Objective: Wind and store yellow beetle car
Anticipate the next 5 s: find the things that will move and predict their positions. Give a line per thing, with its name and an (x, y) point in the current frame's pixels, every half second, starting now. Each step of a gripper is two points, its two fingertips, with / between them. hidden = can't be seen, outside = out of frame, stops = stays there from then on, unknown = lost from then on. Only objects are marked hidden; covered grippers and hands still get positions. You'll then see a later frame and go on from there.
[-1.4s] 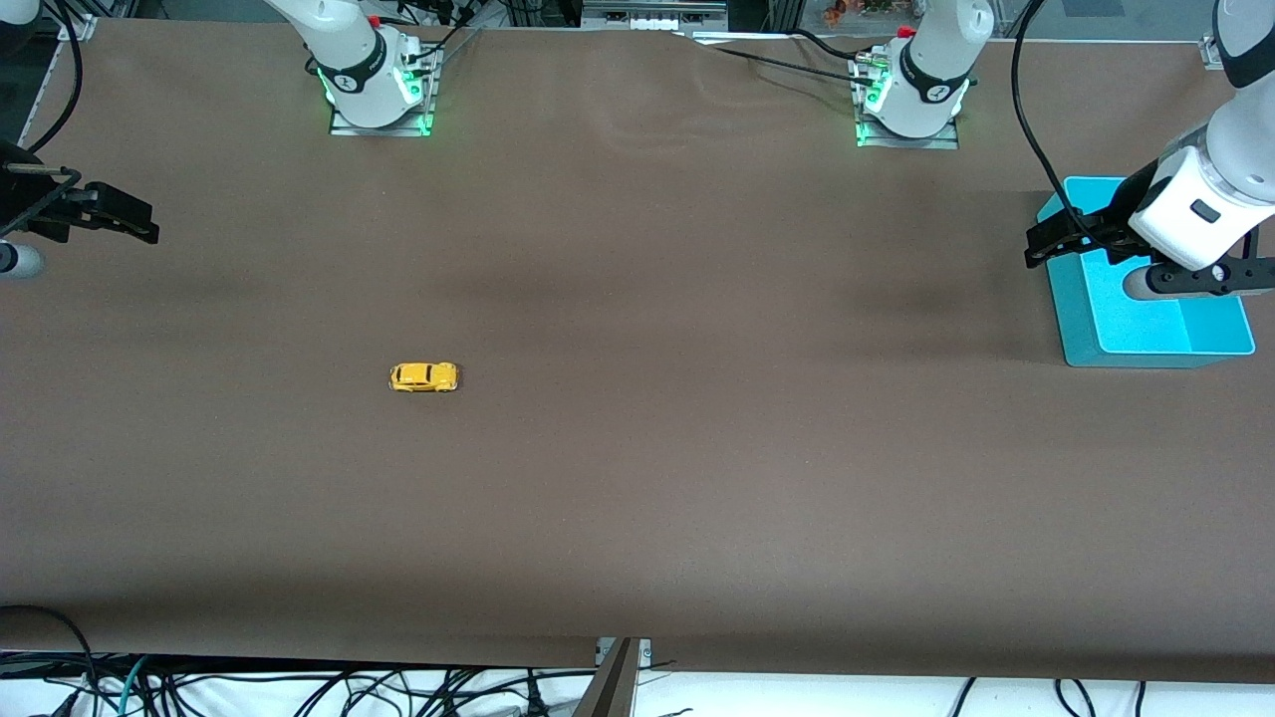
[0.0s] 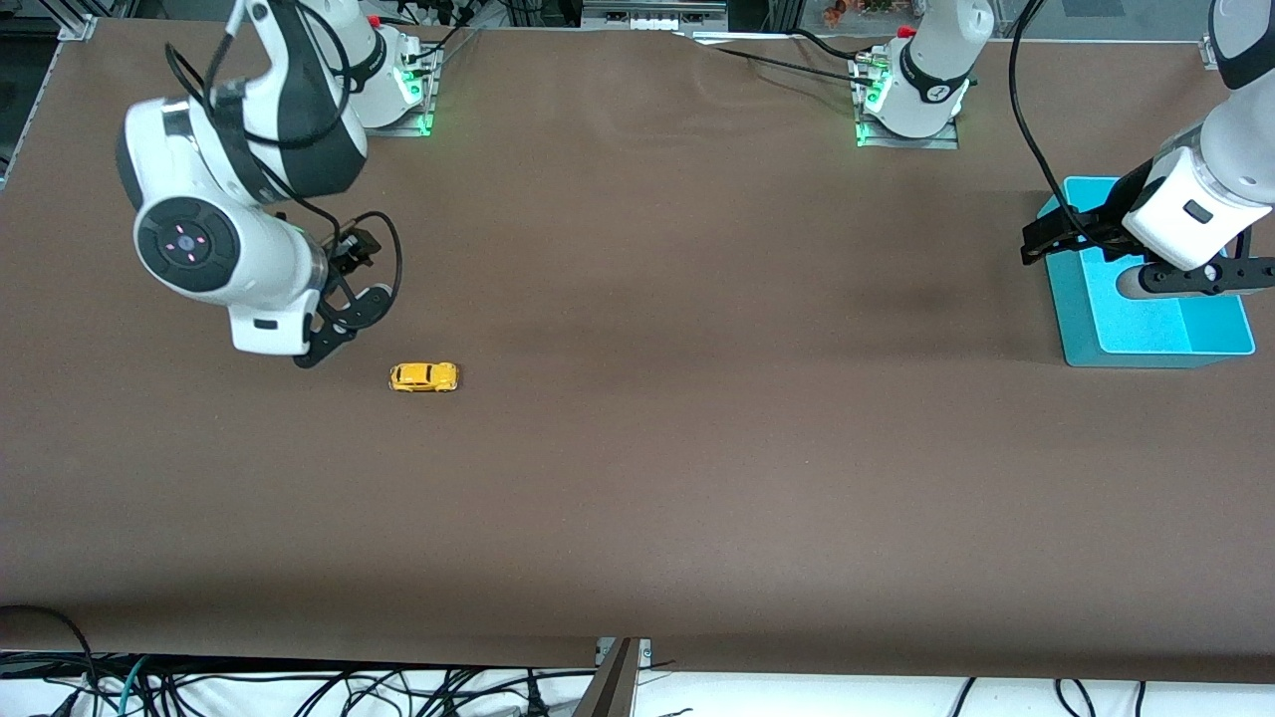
yellow beetle toy car: (424, 376) (424, 376) (424, 376) (424, 376) (424, 376) (424, 376) (424, 375) (426, 370) (421, 369) (379, 373) (354, 376)
robot's right gripper: (311, 304)/(364, 261) (361, 352)/(389, 299) (392, 376)/(406, 324) (408, 392)/(413, 342) (413, 399)/(415, 352) (415, 397)/(415, 362) (414, 388)/(414, 366) (420, 379)/(419, 358) (418, 380)/(417, 358) (365, 387)/(365, 365) (338, 390)/(337, 368)

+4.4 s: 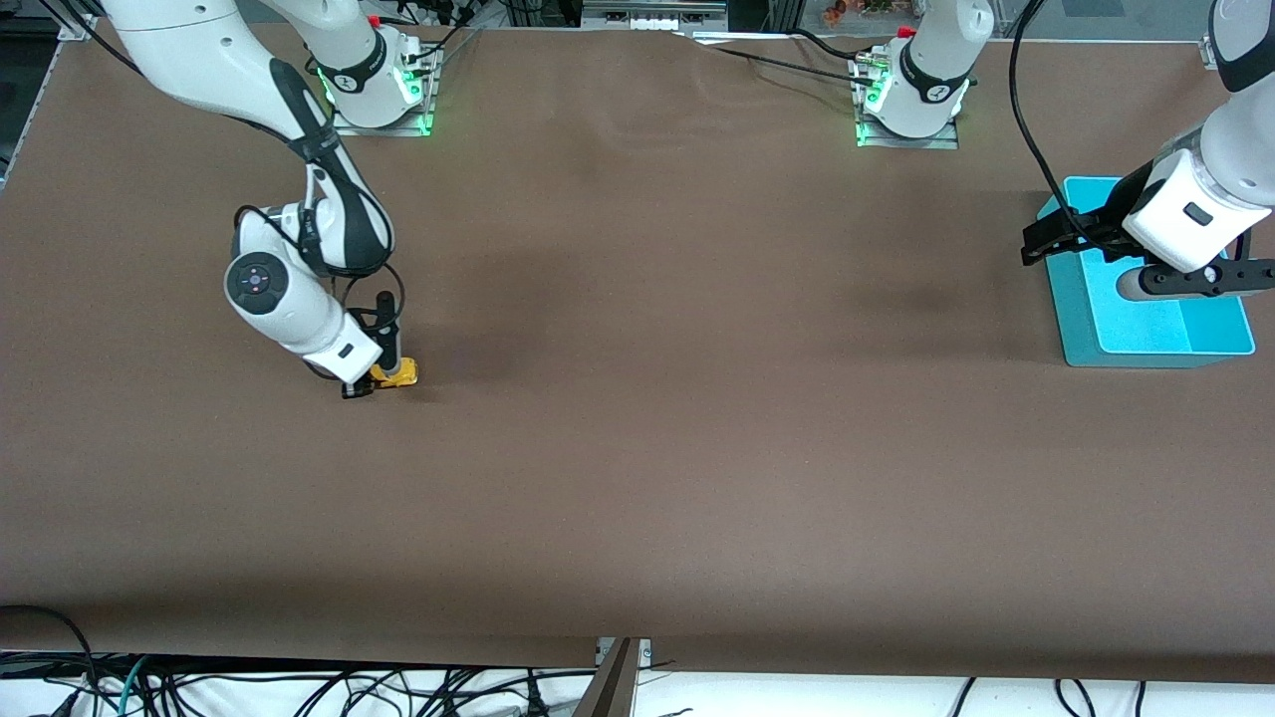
yellow beetle toy car: (385, 372) (354, 376) (356, 376) (467, 364) (733, 336) (930, 315) (991, 308) (1014, 305) stops
robot's left gripper: (1028, 256)/(1102, 252) (1028, 255)/(1101, 251) (1027, 255)/(1100, 251) (1021, 254)/(1094, 252) (1013, 254)/(1085, 253) (1007, 257)/(1078, 256) (1010, 262)/(1079, 259) (1009, 274)/(1075, 271) (1002, 281)/(1064, 287) (985, 275)/(1036, 301) (1009, 288)/(1040, 331)
robot's right gripper: (373, 386)/(372, 364) (339, 390)/(339, 368) (334, 393)/(333, 364) (317, 408)/(317, 356) (307, 407)/(312, 354) (260, 391)/(293, 338) (187, 335)/(247, 292) (162, 309)/(233, 273) (132, 311)/(207, 277) (44, 283)/(138, 252) (30, 256)/(121, 240)

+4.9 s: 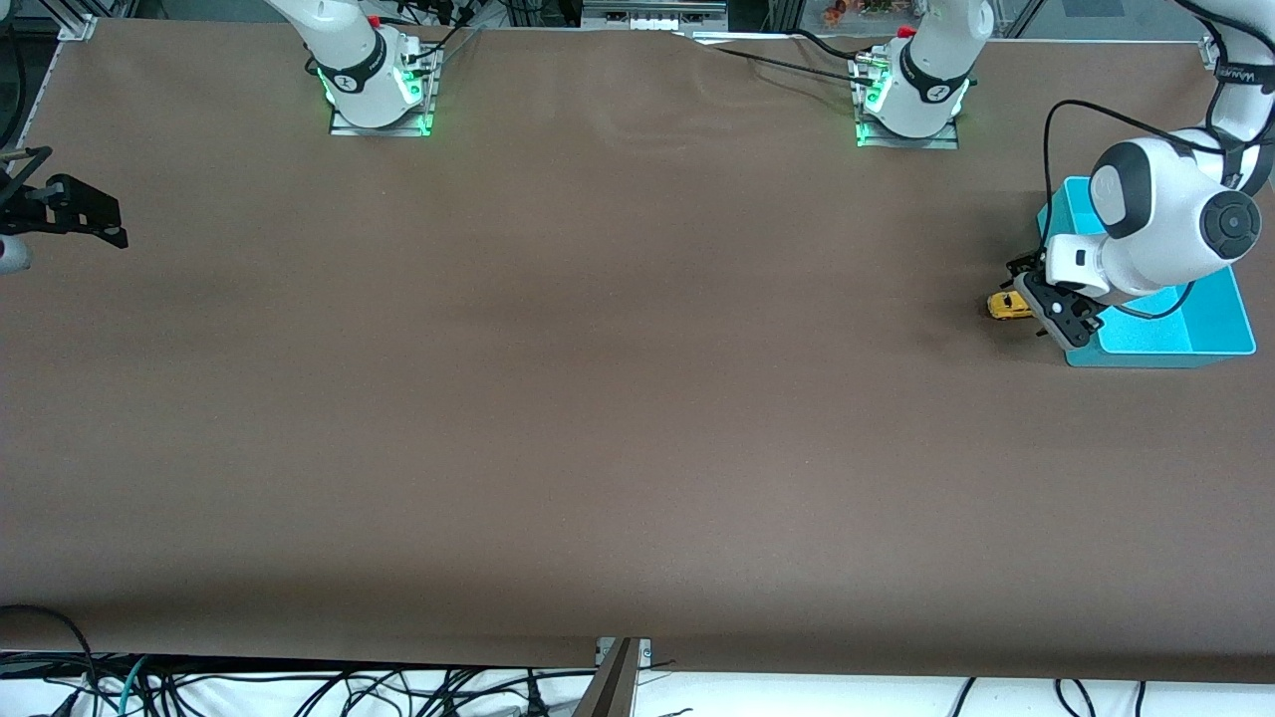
yellow beetle toy car: (1018, 305) (1018, 305) (1018, 305) (1018, 305) (1017, 305) (1012, 307) (1029, 289) (1097, 256) (1128, 228) (1106, 239) (1104, 241)
robot's left gripper: (1007, 286)/(1041, 328) (1002, 280)/(1020, 326) (1006, 275)/(1020, 321) (1011, 282)/(1024, 327) (1013, 291)/(1022, 321) (1011, 296)/(1019, 319) (1017, 281)/(1023, 307) (1102, 243)/(1106, 270) (1129, 216)/(1131, 241) (1106, 227)/(1107, 251) (1111, 213)/(1115, 260)

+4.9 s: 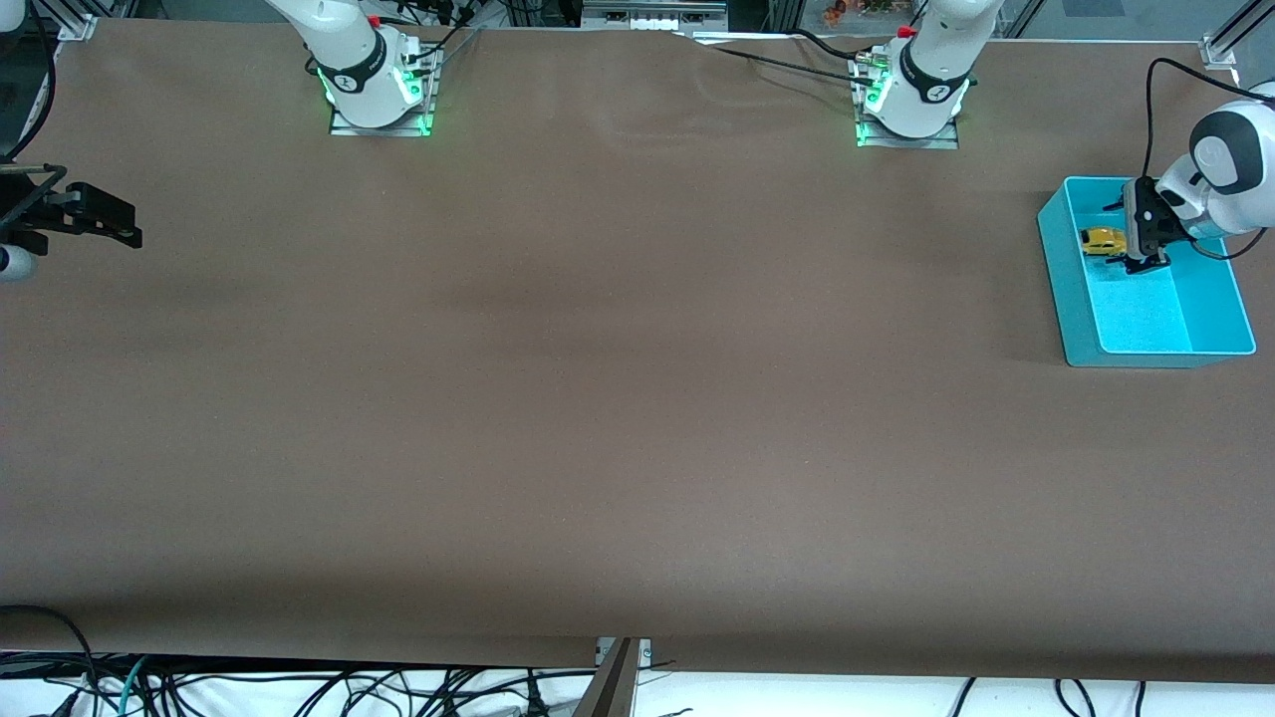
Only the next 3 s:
robot's left gripper: (1107, 212)/(1111, 258) (1177, 239)/(1186, 291) (1170, 253)/(1208, 307) (1134, 226)/(1199, 266) (1088, 217)/(1163, 239) (1037, 221)/(1115, 225) (1030, 230)/(1107, 229)

